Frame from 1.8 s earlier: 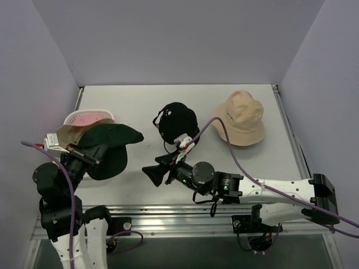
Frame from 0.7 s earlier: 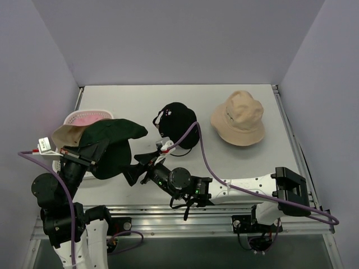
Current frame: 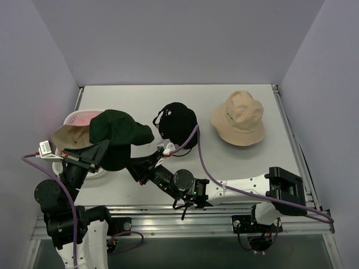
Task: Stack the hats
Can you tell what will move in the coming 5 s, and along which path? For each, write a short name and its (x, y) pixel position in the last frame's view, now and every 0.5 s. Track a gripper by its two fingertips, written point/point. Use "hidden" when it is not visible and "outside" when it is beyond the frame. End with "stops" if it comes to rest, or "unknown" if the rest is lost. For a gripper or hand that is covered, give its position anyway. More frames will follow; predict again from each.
dark green baseball cap: (118, 136) (154, 138) (171, 162) (173, 175) (170, 172) (169, 170) (167, 174) (170, 175) (170, 173) (164, 190) (163, 192)
robot's left gripper: (109, 139)/(109, 139) (110, 139)/(113, 134) (114, 151)/(124, 150) (115, 145)/(124, 142) (142, 155)/(154, 156) (146, 159)/(157, 163) (152, 161)/(161, 167) (162, 163)/(162, 163) (164, 157)/(164, 157) (160, 153)/(160, 153) (165, 173)/(177, 179)
robot's right gripper: (123, 161)/(126, 159) (158, 160)/(159, 158) (184, 185)/(186, 184) (188, 194)/(190, 192) (181, 189)/(183, 188) (178, 186)/(180, 185) (171, 188)/(173, 187) (173, 187)/(175, 186) (172, 182)/(180, 175) (175, 188)/(185, 178) (187, 186)/(198, 180)

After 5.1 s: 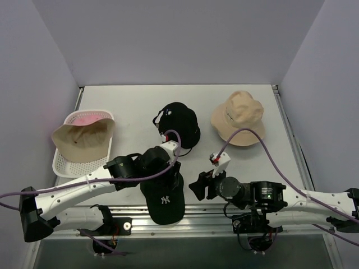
dark green baseball cap: (163, 192) (163, 192) (165, 189) (166, 176) (156, 158) (154, 155) (152, 154) (148, 152) (148, 152) (165, 137) (169, 103)
robot's left gripper: (165, 176)/(177, 183) (167, 179)/(180, 188) (173, 182)/(173, 182) (163, 162)/(163, 162) (151, 148)/(151, 148) (143, 144)/(143, 144) (143, 145)/(143, 145) (139, 144)/(139, 144) (139, 144)/(139, 144) (126, 144)/(132, 141) (115, 137)/(131, 134)
robot's right gripper: (190, 185)/(201, 179) (202, 183)/(212, 178) (202, 183)/(212, 178) (188, 187)/(199, 179) (170, 182)/(182, 174) (165, 176)/(176, 168) (161, 171)/(171, 164) (155, 172)/(164, 166) (157, 171)/(164, 167) (176, 156)/(178, 155) (181, 111)/(182, 111)

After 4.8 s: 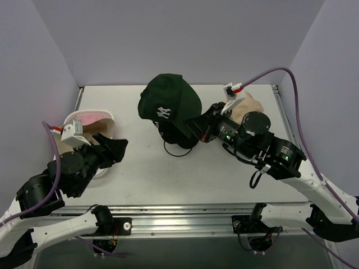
dark green baseball cap: (170, 103) (168, 102) (171, 103) (173, 102) (175, 103) (176, 105) (182, 107) (189, 110) (191, 118) (181, 124) (180, 124)
robot's left gripper: (114, 144)/(128, 140) (116, 122)/(133, 117) (136, 112)/(150, 110) (140, 108)/(152, 107) (143, 107)/(153, 106) (151, 107)/(151, 107) (152, 104)/(152, 104) (163, 110)/(163, 110) (167, 110)/(171, 110) (154, 108)/(163, 108) (157, 117)/(165, 117)
robot's right gripper: (183, 120)/(185, 119) (178, 111)/(179, 111) (187, 108)/(188, 108) (190, 108)/(191, 108) (191, 109)/(192, 109) (192, 109)/(193, 109) (199, 111)/(201, 111) (208, 116)/(210, 117) (215, 115)/(221, 118) (218, 116)/(224, 119) (199, 124)/(207, 125)

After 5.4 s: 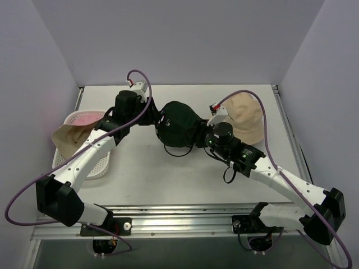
dark green baseball cap: (179, 124) (178, 124) (178, 124) (179, 124) (179, 123) (179, 122) (179, 121) (178, 121) (175, 122) (172, 122) (171, 122)
robot's left gripper: (153, 116)/(161, 116) (144, 123)/(153, 122) (142, 126)/(151, 125) (143, 122)/(154, 122) (149, 117)/(160, 117) (148, 116)/(159, 115) (149, 113)/(160, 112) (151, 114)/(161, 113) (147, 116)/(157, 114) (145, 118)/(156, 116) (142, 117)/(154, 114)
robot's right gripper: (183, 132)/(193, 132) (183, 134)/(186, 134) (184, 128)/(185, 128) (186, 123)/(188, 123) (184, 122)/(186, 122) (185, 121)/(188, 120) (186, 121)/(191, 120) (200, 114)/(205, 114) (195, 110)/(199, 110) (187, 117)/(190, 117) (188, 114)/(192, 115)

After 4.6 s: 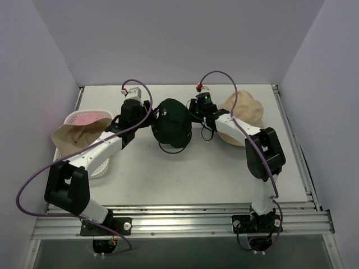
robot's left gripper: (145, 118)/(156, 115) (139, 112)/(152, 109) (118, 109)/(132, 104) (92, 123)/(106, 117) (125, 124)/(137, 121) (98, 113)/(110, 106) (96, 112)/(108, 105) (99, 111)/(111, 105) (124, 117)/(134, 111) (139, 109)/(148, 106) (145, 111)/(154, 108)
robot's right gripper: (186, 117)/(190, 117) (191, 113)/(195, 114) (204, 102)/(210, 103) (208, 137)/(215, 134) (191, 148)/(196, 147) (165, 156)/(166, 155) (158, 148)/(159, 147) (171, 142)/(172, 141) (174, 140)/(176, 140) (175, 141)/(176, 140) (177, 139)/(179, 138)

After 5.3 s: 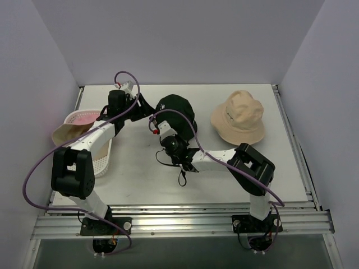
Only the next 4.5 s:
robot's left gripper: (145, 114)/(155, 111) (146, 117)/(155, 114) (145, 116)/(153, 113) (144, 116)/(153, 112) (140, 113)/(151, 108) (122, 110)/(136, 103) (88, 120)/(104, 111) (93, 129)/(108, 121) (91, 126)/(103, 116) (89, 122)/(101, 111)
robot's right gripper: (178, 137)/(180, 137) (181, 136)/(182, 136) (180, 137)/(181, 136) (180, 139)/(182, 138) (174, 147)/(177, 145) (188, 147)/(192, 145) (200, 146)/(204, 145) (201, 149)/(204, 147) (200, 150)/(203, 148) (198, 151)/(201, 149)

